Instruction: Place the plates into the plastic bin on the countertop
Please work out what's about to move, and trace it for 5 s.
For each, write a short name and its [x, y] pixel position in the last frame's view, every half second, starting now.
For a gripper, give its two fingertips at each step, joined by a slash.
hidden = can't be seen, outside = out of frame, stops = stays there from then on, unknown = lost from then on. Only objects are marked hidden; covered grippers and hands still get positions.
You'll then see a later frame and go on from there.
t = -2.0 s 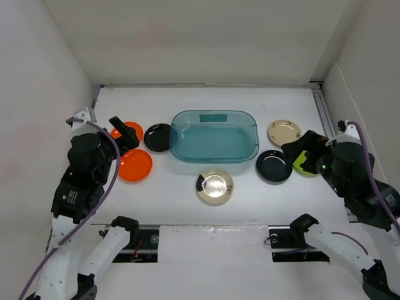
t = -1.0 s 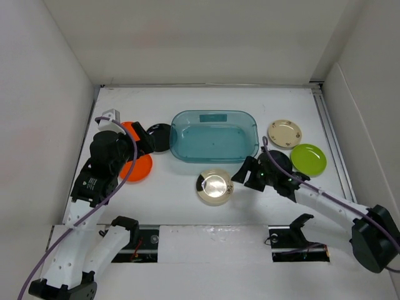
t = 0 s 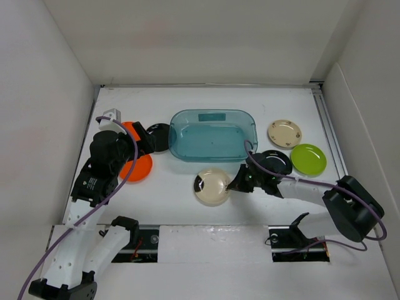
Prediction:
cream plate with black patch: [212, 186] [206, 186] [215, 131] [216, 136] stops
orange plate: [134, 165] [134, 165] [134, 165] [134, 165] [134, 165] [135, 164] [137, 163] [145, 161] [140, 123] [210, 121] [216, 129]
robot's left gripper: [130, 143]/[154, 136] [130, 144]/[153, 136] [135, 156]/[152, 140] [133, 171]/[146, 153] [136, 183]/[146, 162] [141, 183]/[144, 169] [143, 179]/[143, 176] [140, 178]/[140, 177] [131, 138]/[132, 137] [197, 122]/[197, 121] [202, 130]/[202, 130]
robot's right gripper: [229, 187]/[229, 187] [224, 187]/[224, 187] [230, 134]/[230, 134] [231, 133]/[232, 134] [217, 120]/[233, 126] [220, 117]/[235, 119] [220, 121]/[234, 123] [223, 121]/[236, 122] [231, 120]/[245, 122] [254, 117]/[270, 121] [263, 122]/[280, 128]

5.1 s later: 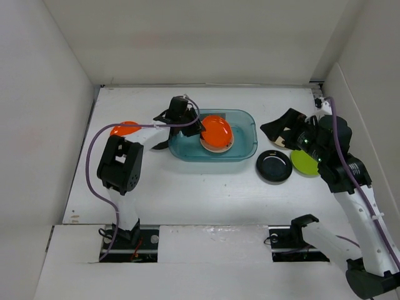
black plate: [274, 166] [274, 166] [274, 166] [278, 158] [284, 146] [291, 135] [258, 129] [218, 129] [217, 136] stops
robot's left gripper: [201, 131]/[205, 129] [195, 120]/[212, 113] [172, 109]/[192, 100] [168, 114]/[188, 105] [167, 115]/[188, 106] [147, 116]/[165, 102] [117, 132]/[129, 114] [109, 140]/[120, 121] [114, 153]/[125, 135] [118, 154]/[124, 141] [121, 146]/[121, 145]
robot's right gripper: [262, 125]/[279, 132] [269, 151]/[282, 165] [281, 167]/[290, 184] [282, 174]/[286, 182] [283, 172]/[283, 172] [301, 147]/[301, 148] [253, 130]/[254, 130] [231, 130]/[232, 131] [220, 122]/[235, 130] [227, 122]/[242, 128] [240, 119]/[254, 125]

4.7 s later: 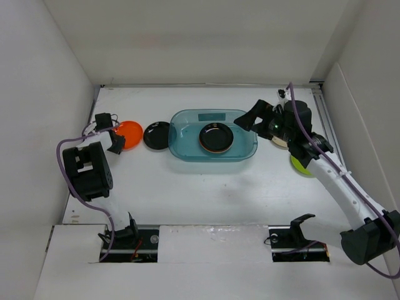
orange plate: [127, 134] [126, 131] [174, 93] [199, 118] [216, 136] stops
lime green plate: [308, 159] [308, 159] [308, 159] [308, 159] [308, 159] [308, 159] [307, 158] [306, 151] [305, 137] [238, 113] [219, 128]
beige floral plate: [284, 133] [284, 133] [284, 133] [284, 133] [284, 133] [284, 133] [283, 131] [279, 126] stops
robot's left gripper: [121, 149]/[122, 146] [117, 141]/[118, 140] [159, 99]/[160, 98] [201, 124]/[202, 124] [201, 130]/[212, 127] [189, 116]/[209, 109] [177, 112]/[197, 104] [174, 112]/[195, 104] [167, 111]/[188, 101] [125, 125]/[140, 108] [127, 148]/[141, 131]
robot's right gripper: [235, 120]/[250, 127] [242, 119]/[257, 126] [259, 133]/[274, 142] [290, 135]/[302, 151] [302, 147]/[310, 167] [310, 162]/[316, 181] [310, 164]/[314, 178] [313, 165]/[313, 165] [321, 147]/[321, 147] [247, 120]/[247, 120] [231, 131]/[233, 132]

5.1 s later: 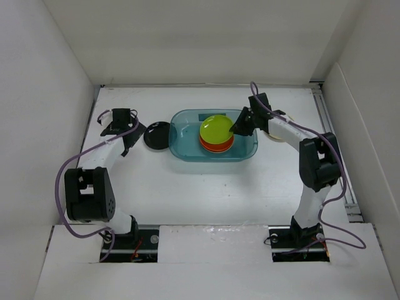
black plate: [159, 136] [159, 136] [159, 136] [157, 126] [145, 99] [209, 122] [215, 131] [217, 134] stops
beige floral plate: [279, 126] [279, 126] [279, 126] [279, 126] [279, 126] [279, 126] [279, 126] [277, 123] [275, 111] [242, 112] [222, 129]
robot's left gripper: [127, 148]/[141, 131] [137, 153]/[148, 141] [143, 144]/[148, 139] [144, 139]/[145, 138] [129, 108]/[130, 108] [194, 122]/[195, 121] [195, 126]/[204, 122] [174, 111]/[195, 103] [157, 112]/[178, 102] [144, 120]/[164, 108] [143, 120]/[163, 108]
robot's right gripper: [230, 130]/[233, 132] [224, 116]/[240, 124] [245, 111]/[260, 120] [258, 112]/[273, 123] [278, 130]/[288, 146] [292, 131]/[298, 149] [289, 132]/[295, 149] [287, 128]/[292, 139] [284, 129]/[284, 129] [258, 112]/[258, 112] [233, 130]/[234, 132]

